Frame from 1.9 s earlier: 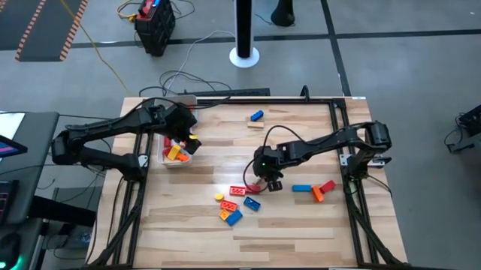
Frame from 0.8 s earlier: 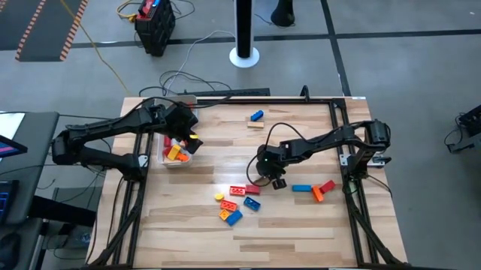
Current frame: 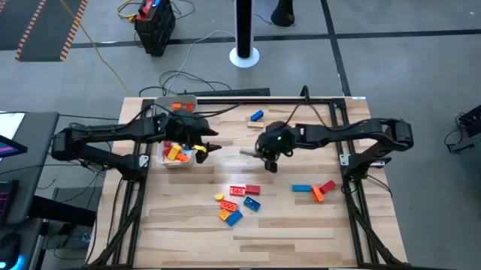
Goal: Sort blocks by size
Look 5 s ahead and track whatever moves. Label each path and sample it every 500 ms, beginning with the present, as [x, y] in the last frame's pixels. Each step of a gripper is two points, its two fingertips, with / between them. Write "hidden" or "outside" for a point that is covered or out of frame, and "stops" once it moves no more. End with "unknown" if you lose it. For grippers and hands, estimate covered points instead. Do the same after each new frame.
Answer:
gray block: [247, 153] [242, 144] hidden hidden hidden hidden hidden [176, 140] hidden hidden hidden
dark red block: [253, 189] [253, 189] [253, 189] [253, 189] [253, 189] [253, 189] [252, 190] [252, 190] [248, 172] [244, 152] [238, 148]
robot's left gripper: [219, 134]/[221, 146] [237, 127]/[241, 139] [246, 133]/[248, 139] [235, 132]/[236, 134] [184, 138]/[186, 141] [183, 136]/[191, 143] [194, 127]/[202, 135] [188, 124]/[195, 136] [197, 130]/[202, 142] [222, 138]/[226, 151] [239, 137]/[242, 150]
robot's right gripper: [254, 157]/[255, 153] [244, 143]/[245, 139] [243, 146]/[244, 143] [246, 151]/[248, 142] [249, 153]/[252, 143] [261, 173]/[262, 161] [257, 194]/[256, 182] [253, 199]/[253, 187] [256, 187]/[257, 180] [244, 158]/[245, 151] [236, 153]/[236, 146]

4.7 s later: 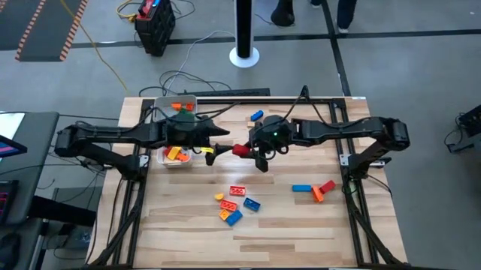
dark red block: [241, 150] [236, 146] [235, 146] [231, 144] [226, 141] hidden hidden hidden [170, 137] stops
robot's left gripper: [230, 133]/[233, 146] [240, 141]/[243, 153] [240, 141]/[241, 149] [236, 137]/[237, 144] [227, 136]/[230, 142] [178, 134]/[183, 138] [170, 132]/[179, 140] [212, 150]/[214, 162] [225, 181]/[227, 193] [220, 185]/[222, 198] [219, 187]/[220, 200]
robot's right gripper: [241, 156]/[241, 149] [235, 153]/[235, 146] [235, 154]/[235, 147] [235, 154]/[235, 145] [244, 159]/[245, 147] [251, 159]/[253, 147] [249, 170]/[250, 157] [264, 158]/[268, 146] [269, 148]/[272, 136] [273, 151]/[275, 138] [272, 151]/[274, 137]

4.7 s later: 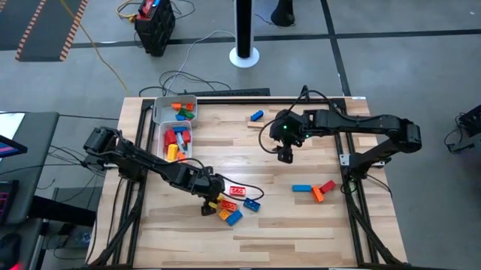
yellow rounded block: [219, 197] [219, 197] [220, 195] [219, 193] [219, 193] [219, 191] [216, 184] [213, 177] [213, 178] [215, 180] [212, 173]
robot's left gripper: [219, 188]/[220, 201] [220, 188]/[220, 201] [220, 187]/[220, 199] [222, 186]/[222, 195] [219, 188]/[219, 195] [219, 189]/[219, 193] [217, 182]/[217, 183] [215, 171]/[215, 171] [213, 172]/[214, 183] [216, 174]/[215, 185] [214, 176]/[214, 181]
robot's right gripper: [273, 151]/[275, 138] [272, 150]/[274, 137] [269, 149]/[271, 136] [268, 149]/[270, 135] [267, 148]/[270, 135] [266, 148]/[269, 135] [267, 148]/[270, 136] [266, 147]/[270, 135] [261, 142]/[265, 129] stops

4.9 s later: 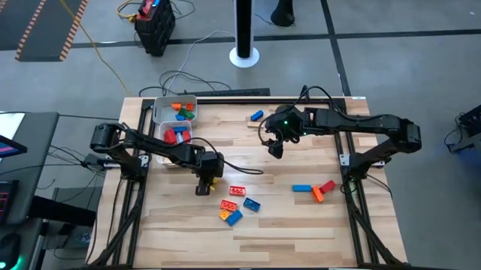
yellow rounded block: [213, 180] [209, 147] [200, 125] [190, 110] [186, 107] stops
red studded brick: [238, 191] [238, 191] [238, 191] [238, 191] [238, 191] [238, 191] [238, 191] [238, 191] [238, 189] [219, 165] [187, 140]
robot's left gripper: [214, 177]/[214, 182] [212, 152]/[213, 157] [186, 108]/[190, 111] [178, 109]/[188, 114] [202, 128]/[209, 135] [220, 164]/[222, 174] [239, 180]/[240, 191] [241, 183]/[241, 195] [238, 187]/[238, 196] [225, 170]/[226, 175] [179, 138]/[182, 143]
robot's right gripper: [262, 143]/[266, 131] [263, 139]/[269, 127] [259, 133]/[266, 122] [261, 138]/[268, 127] [267, 141]/[272, 131] [276, 159]/[279, 147] [286, 149]/[291, 138] [290, 150]/[295, 138] [292, 152]/[298, 140] [290, 146]/[297, 134] [275, 143]/[281, 131]

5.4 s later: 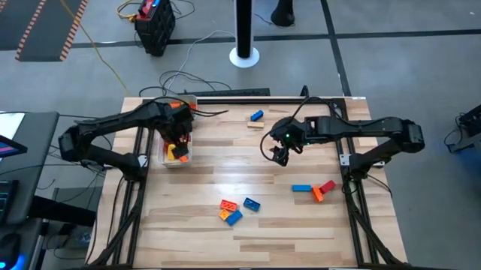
red studded brick: [228, 205] [228, 205] [228, 205] [228, 205] [229, 205] [229, 202] [226, 190] [218, 164] [187, 143] hidden hidden
robot's left gripper: [177, 140]/[182, 152] [208, 172]/[206, 187] [227, 189]/[225, 204] [233, 195]/[230, 209] [234, 197]/[231, 211] [232, 200]/[230, 209] [227, 198]/[227, 204] [219, 166]/[220, 172] [180, 132]/[185, 137] [189, 147]/[194, 159] [213, 192]/[209, 206]
robot's right gripper: [270, 150]/[275, 138] [271, 146]/[277, 134] [271, 151]/[276, 140] [274, 157]/[280, 145] [275, 157]/[281, 145] [275, 157]/[281, 145] [275, 157]/[281, 145] [284, 131]/[294, 121] stops

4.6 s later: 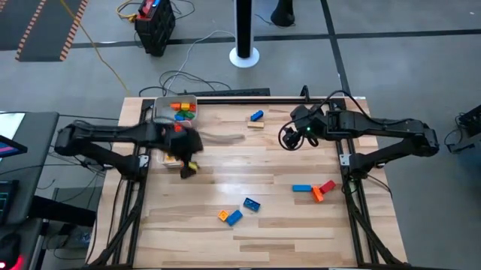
small orange-yellow brick: [223, 215] [223, 215] [223, 215] [222, 215] [223, 214] hidden hidden hidden hidden hidden [189, 119]
robot's left gripper: [197, 154]/[199, 167] [218, 197]/[213, 212] [230, 207]/[225, 221] [226, 209]/[221, 221] [226, 211]/[224, 218] [214, 170]/[215, 176] [191, 119]/[195, 123] [183, 111]/[188, 114] [182, 113]/[192, 118] [207, 133]/[213, 141] [219, 159]/[222, 170]
robot's right gripper: [283, 129]/[293, 119] [284, 131]/[294, 121] [288, 134]/[298, 124] [289, 135]/[298, 125] [289, 135]/[298, 125] [284, 132]/[294, 122] [275, 141]/[284, 131] [273, 145]/[282, 136] [272, 143]/[282, 134] [278, 151]/[284, 139] [307, 187]/[308, 175]

